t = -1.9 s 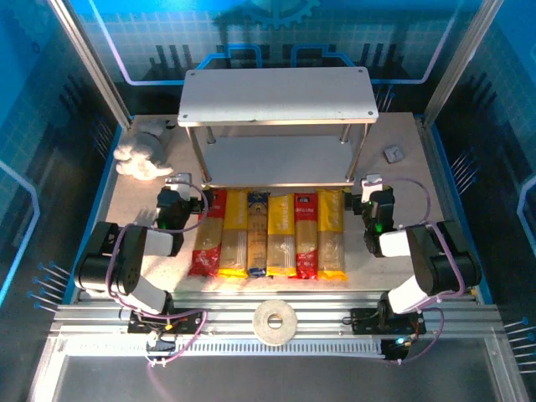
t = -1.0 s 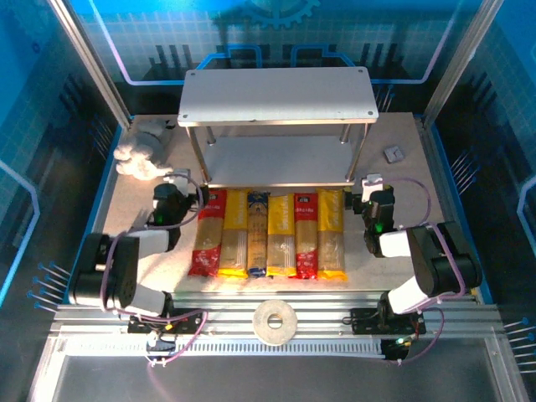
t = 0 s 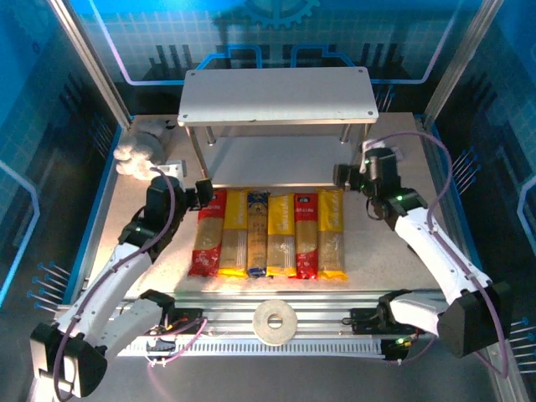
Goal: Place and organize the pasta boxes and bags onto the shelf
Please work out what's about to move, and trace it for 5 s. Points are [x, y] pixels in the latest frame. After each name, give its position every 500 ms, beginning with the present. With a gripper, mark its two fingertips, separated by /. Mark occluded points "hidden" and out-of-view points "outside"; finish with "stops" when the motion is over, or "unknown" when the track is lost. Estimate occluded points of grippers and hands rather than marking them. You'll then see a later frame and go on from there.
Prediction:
yellow spaghetti bag: [331, 234] [331, 234] [331, 234] [331, 233] [330, 232] [331, 235] [331, 235] [331, 235] [332, 235] [334, 232] [336, 225]
robot's left gripper: [178, 184]/[205, 182] [180, 194]/[206, 190] [181, 195]/[207, 191] [182, 196]/[209, 192] stops
robot's right gripper: [341, 168]/[373, 169] [326, 232]/[356, 232] [319, 238]/[348, 238] [321, 239]/[339, 239] [326, 238]/[337, 238] [321, 217]/[346, 218] [318, 235]/[346, 235] [319, 241]/[345, 241] [318, 242]/[342, 241] [325, 240]/[336, 240] [333, 225]/[342, 225]

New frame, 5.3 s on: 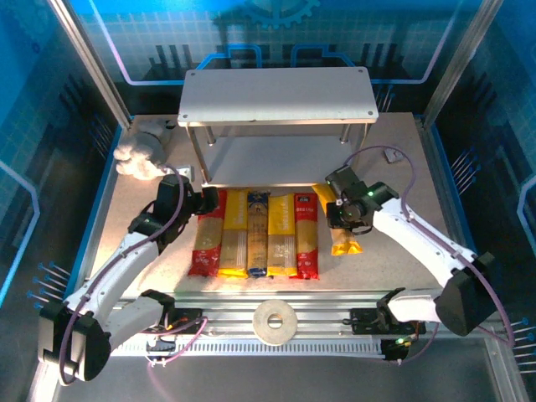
yellow spaghetti bag: [338, 218] [332, 201] [327, 175] [324, 160] stops
red spaghetti bag: [209, 233] [209, 233] [209, 233] [209, 233] [209, 233] [209, 233] [209, 233] [209, 231] [210, 231] [211, 229] [226, 191]
robot's left gripper: [186, 193]/[211, 191] [188, 194]/[213, 191] [188, 194]/[213, 192] [188, 195]/[213, 192] [192, 200]/[216, 199] [195, 215]/[220, 214] [191, 235]/[219, 231] [198, 236]/[222, 233] [209, 232]/[217, 231] [208, 237]/[216, 236] [226, 190]/[234, 189]
robot's right gripper: [334, 219]/[342, 219] [333, 206]/[339, 205] [327, 177]/[333, 176] [322, 162]/[327, 161] [315, 155]/[335, 154] [306, 181]/[336, 176] [311, 203]/[340, 199] [319, 206]/[348, 203] [321, 204]/[350, 202] [319, 204]/[347, 202] [305, 208]/[333, 204]

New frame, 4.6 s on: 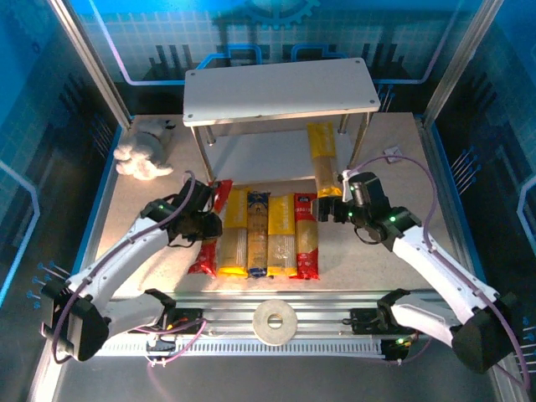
red spaghetti bag: [211, 228] [229, 182] [232, 167] [233, 159] stops
robot's left gripper: [209, 231]/[217, 230] [227, 185]/[235, 184] [229, 169]/[237, 167] [230, 160]/[237, 159] [226, 159]/[238, 157] [223, 157]/[242, 154] [230, 171]/[252, 171] [212, 191]/[236, 192] [204, 194]/[229, 195] stops
robot's right gripper: [317, 205]/[345, 203] [304, 207]/[331, 203] [303, 207]/[331, 204] [303, 209]/[331, 205] [303, 210]/[330, 205] [303, 211]/[330, 206] [298, 223]/[324, 218] [298, 242]/[324, 238] [294, 244]/[320, 239] [296, 243]/[318, 239] [313, 240]/[337, 236]

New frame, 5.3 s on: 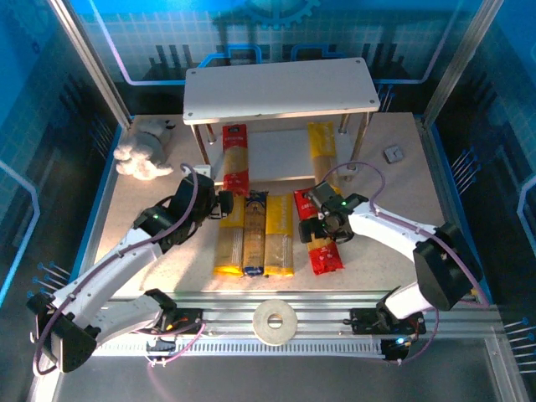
red spaghetti bag: [317, 231] [317, 231] [316, 231] [314, 231] [312, 231] [308, 203] [301, 171] [298, 156] stops
robot's left gripper: [200, 196]/[226, 196] [198, 196]/[223, 196] [196, 197]/[222, 197] [196, 197]/[222, 196] [197, 197]/[222, 197] [198, 197]/[223, 197] [197, 196]/[223, 196] [196, 198]/[222, 198] [196, 199]/[221, 200] [196, 204]/[223, 204] [209, 225]/[234, 226]
robot's right gripper: [307, 235]/[336, 231] [308, 240]/[336, 234] [304, 241]/[332, 234] [310, 239]/[323, 236] [313, 244]/[317, 243] [307, 208]/[311, 207] [299, 175]/[303, 174] [297, 166]/[301, 165] [290, 162]/[304, 159] [283, 157]/[310, 152] [286, 200]/[314, 193]

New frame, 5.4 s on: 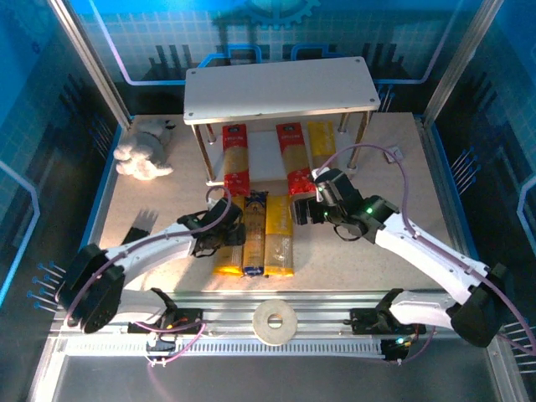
yellow spaghetti bag: [230, 232] [229, 231] [229, 230] [226, 248] [226, 251] [238, 228] [249, 202] [258, 177] [265, 156] stops
robot's left gripper: [213, 234]/[238, 233] [214, 236]/[239, 233] [220, 233]/[231, 232] [219, 256]/[229, 256] [219, 260]/[227, 260] [229, 238]/[237, 238] [250, 178]/[257, 178] [264, 162]/[270, 161] [262, 158]/[268, 157] [252, 161]/[258, 160] [258, 158]/[263, 158]
robot's right gripper: [296, 208]/[324, 201] [304, 210]/[332, 204] [306, 210]/[334, 204] [306, 209]/[334, 204] [307, 208]/[335, 202] [308, 207]/[336, 201] [313, 202]/[342, 196] [320, 201]/[349, 195] stops

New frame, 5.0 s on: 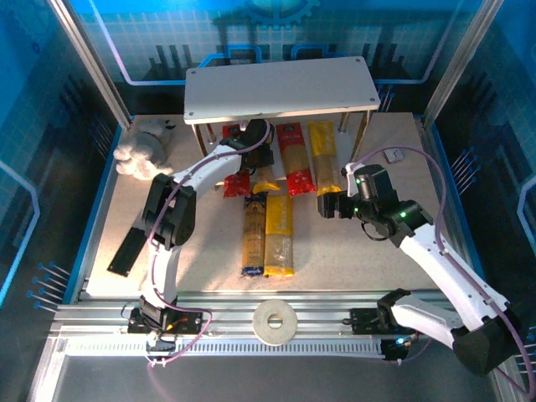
yellow spaghetti bag: [279, 235] [279, 235] [279, 235] [279, 235] [279, 235] [279, 235] [281, 235] [287, 235] [293, 235] [301, 234] [310, 234]
robot's left gripper: [258, 158]/[263, 158] [259, 158]/[269, 155] [257, 158]/[278, 154] [267, 166]/[291, 170] [231, 220]/[255, 224] [222, 218]/[246, 220] [217, 216]/[241, 217] [215, 217]/[239, 217] [215, 218]/[238, 218] [213, 218]/[237, 217] [217, 215]/[240, 215]
robot's right gripper: [323, 200]/[351, 196] [322, 200]/[351, 195] [321, 201]/[349, 196] [309, 208]/[337, 205] [281, 247]/[308, 241] [269, 245]/[296, 238] [265, 246]/[292, 238] [281, 251]/[308, 242] [283, 251]/[309, 242] [295, 252]/[300, 250] [314, 248]/[319, 246]

